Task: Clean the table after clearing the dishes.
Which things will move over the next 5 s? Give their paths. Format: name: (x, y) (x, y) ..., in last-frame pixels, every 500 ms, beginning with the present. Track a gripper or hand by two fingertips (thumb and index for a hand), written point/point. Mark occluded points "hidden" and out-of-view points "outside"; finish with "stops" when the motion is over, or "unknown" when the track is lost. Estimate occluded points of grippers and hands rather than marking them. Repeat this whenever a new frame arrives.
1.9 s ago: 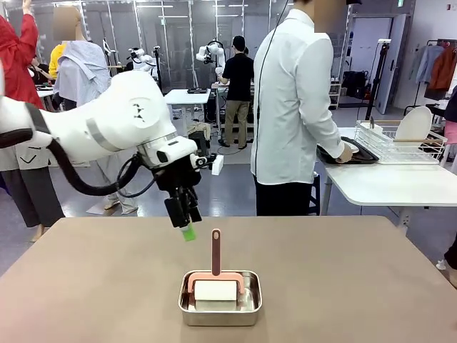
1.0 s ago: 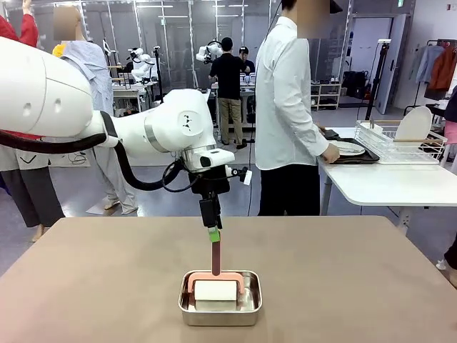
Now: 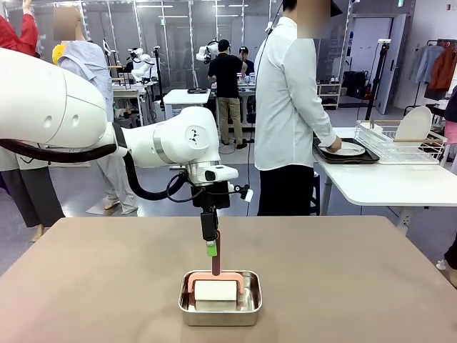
pink lint roller: (216, 276) (216, 276) (216, 276) (216, 276) (207, 222) (184, 197) (165, 213) (163, 227) (166, 231) (172, 245) (169, 251)
metal utensil: (336, 147) (338, 131) (339, 116) (341, 100) hidden (363, 107) (371, 119) (372, 126) stops
metal utensil: (341, 146) (341, 146) (341, 146) (341, 146) (341, 146) (341, 146) (341, 146) (341, 146) (341, 147) (342, 148) (337, 124)
dark gray dishcloth: hidden hidden hidden (331, 96) (333, 103) (322, 111) (320, 115) hidden hidden (329, 127) (338, 128)
hand on the left: (337, 146)/(331, 151) (339, 131)/(335, 136) (341, 116)/(338, 121) (343, 100)/(342, 106) (333, 97)/(335, 101) (353, 100)/(355, 106) (370, 110)/(370, 116) (361, 118)/(360, 123) (345, 146)/(340, 150) (350, 146)/(345, 152) (341, 117)/(338, 124)
robot's left gripper: (213, 256)/(216, 245) (216, 261)/(218, 255) (217, 262)/(219, 258) (217, 260)/(218, 257) (208, 208)/(206, 207) (181, 165)/(176, 166) (159, 204)/(154, 207) (157, 214)/(152, 217) (158, 220)/(154, 223) (163, 233)/(159, 237) (159, 240)/(156, 244)

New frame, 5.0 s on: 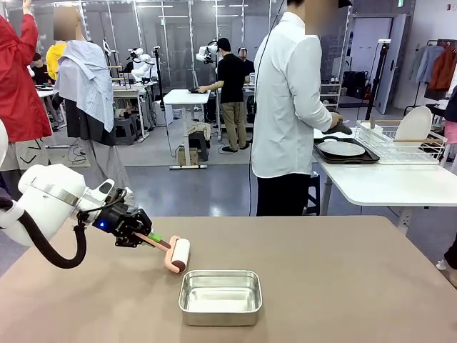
pink lint roller: (169, 251) (152, 251) (116, 248) (74, 245) (51, 232) (45, 212) (62, 205) (79, 198) (98, 198) (126, 230) (154, 261)
white plate: (341, 148) (341, 148) (341, 148) (341, 148) (341, 148) (341, 148) (341, 148) (341, 147) (342, 146) (343, 141) (345, 135)
metal utensil: (337, 124) (345, 115) (341, 113) (343, 109) (336, 104) (371, 102) (372, 111) (372, 120) (373, 127) stops
dark gray dishcloth: (338, 128) (345, 119) (341, 116) (346, 114) (335, 106) hidden hidden hidden (332, 118) (334, 121) (337, 124)
small black tray: (198, 90) (210, 74) hidden hidden hidden hidden hidden hidden hidden hidden hidden
hand on the left: (341, 117)/(338, 124) (343, 109)/(342, 115) (342, 107)/(340, 113) (341, 106)/(338, 113) (334, 102)/(333, 108) (371, 104)/(370, 110) (363, 120)/(362, 126) (356, 136)/(354, 143) (350, 147)/(347, 154) (347, 139)/(344, 146) (345, 131)/(341, 139)
robot's left gripper: (159, 240)/(156, 244) (144, 241)/(141, 245) (106, 237)/(102, 241) (69, 232)/(65, 235) (46, 217)/(40, 219) (39, 199)/(34, 201) (43, 204)/(38, 206) (45, 202)/(39, 204) (108, 181)/(105, 179) (151, 241)/(152, 235) (151, 248)/(153, 242)

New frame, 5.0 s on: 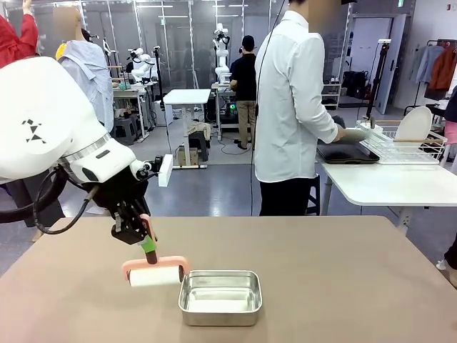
pink lint roller: (154, 261) (185, 262) (213, 268) (225, 276) (221, 275) stops
white plate: (345, 135) (351, 135) (351, 133) (347, 130) (347, 128) (387, 109) (404, 123) (405, 128) stops
dark gray dishcloth: (337, 124) (336, 125) (336, 127) (339, 127) (347, 122) (335, 126) (323, 126) (324, 126) (328, 126) (327, 131) (326, 134)
hand on the left: (345, 131)/(341, 139) (348, 132)/(343, 140) (346, 129)/(342, 137) (342, 123)/(340, 132) (345, 122)/(342, 132) (389, 103)/(386, 112) (413, 106)/(409, 114) (384, 129)/(379, 138) (344, 156)/(338, 165) (319, 171)/(312, 178) (312, 175)/(304, 181)
robot's left gripper: (151, 248)/(153, 242) (166, 246)/(167, 240) (222, 257)/(223, 251) (226, 260)/(226, 255) (224, 261)/(224, 256) (223, 257)/(223, 242) (223, 254)/(223, 235) (221, 253)/(221, 234) (222, 254)/(222, 234) (222, 247)/(220, 229) (190, 185)/(183, 190)

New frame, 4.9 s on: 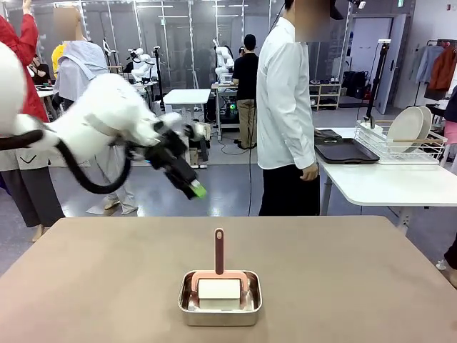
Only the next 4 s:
hand on the left: (316, 173)/(308, 179) (293, 181)/(286, 188) (296, 174)/(289, 181) (301, 170)/(294, 177) (264, 176)/(258, 182) (177, 176)/(173, 182) (179, 186)/(176, 191) (175, 204)/(173, 210) (168, 211)/(165, 217)
hand on the right: outside outside (311, 136)/(318, 134) (310, 136)/(318, 134) (303, 139)/(309, 138) (263, 169)/(266, 172) (242, 192)/(244, 199) (261, 212)/(266, 219) (252, 214)/(256, 221)
robot's left gripper: (205, 199)/(197, 199) (78, 164)/(75, 182) outside stops

